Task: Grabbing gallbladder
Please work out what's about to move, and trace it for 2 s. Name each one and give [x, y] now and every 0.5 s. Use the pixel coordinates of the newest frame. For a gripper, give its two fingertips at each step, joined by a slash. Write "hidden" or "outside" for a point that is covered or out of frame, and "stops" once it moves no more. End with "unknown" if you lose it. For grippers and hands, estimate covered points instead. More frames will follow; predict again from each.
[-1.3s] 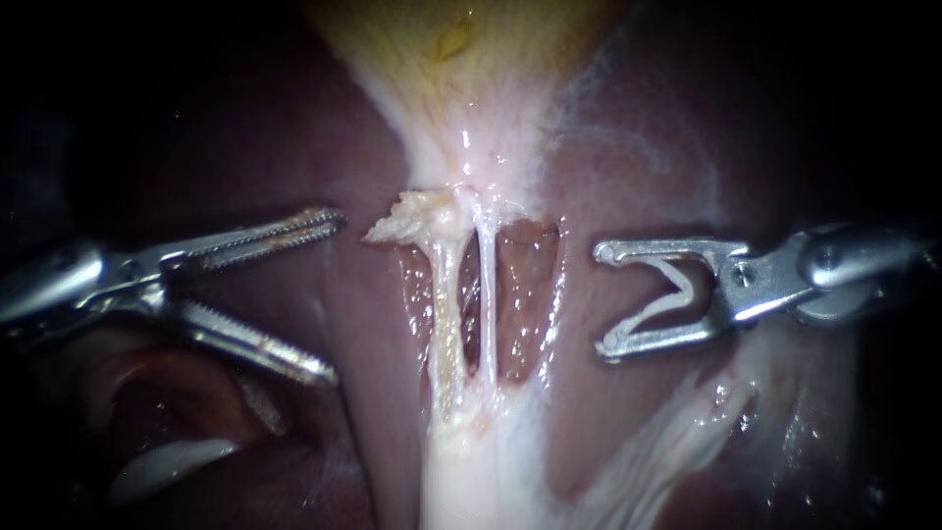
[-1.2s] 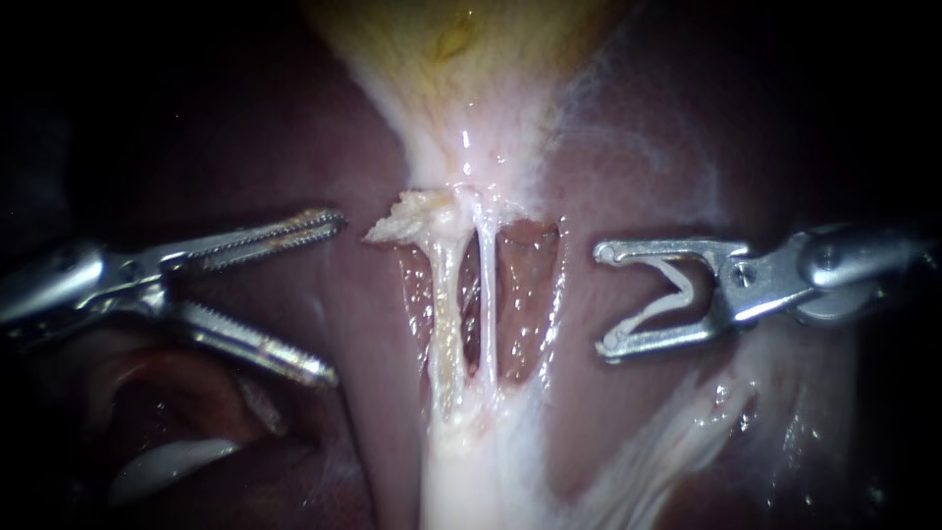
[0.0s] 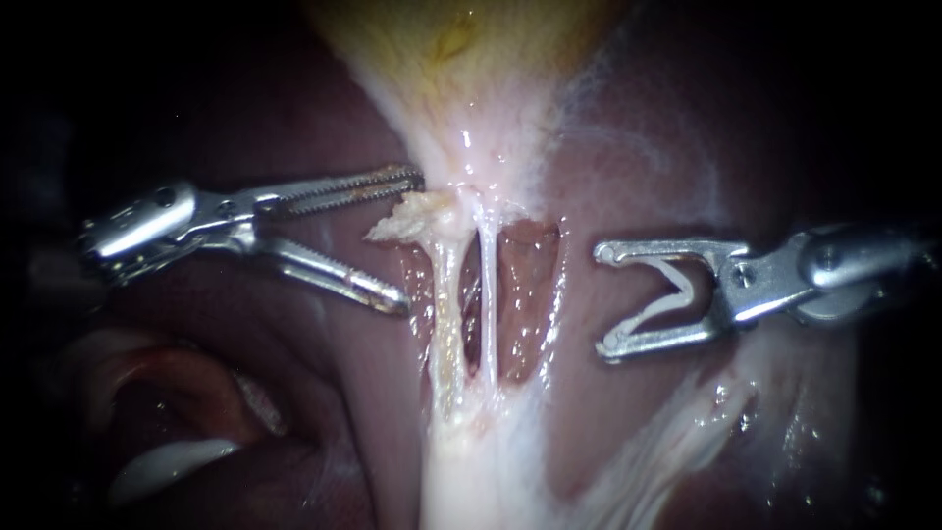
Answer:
left gripper: [419, 175]/[405, 306] [432, 208]/[430, 242] [420, 220]/[419, 233] [395, 213]/[394, 226] [369, 204]/[367, 217]

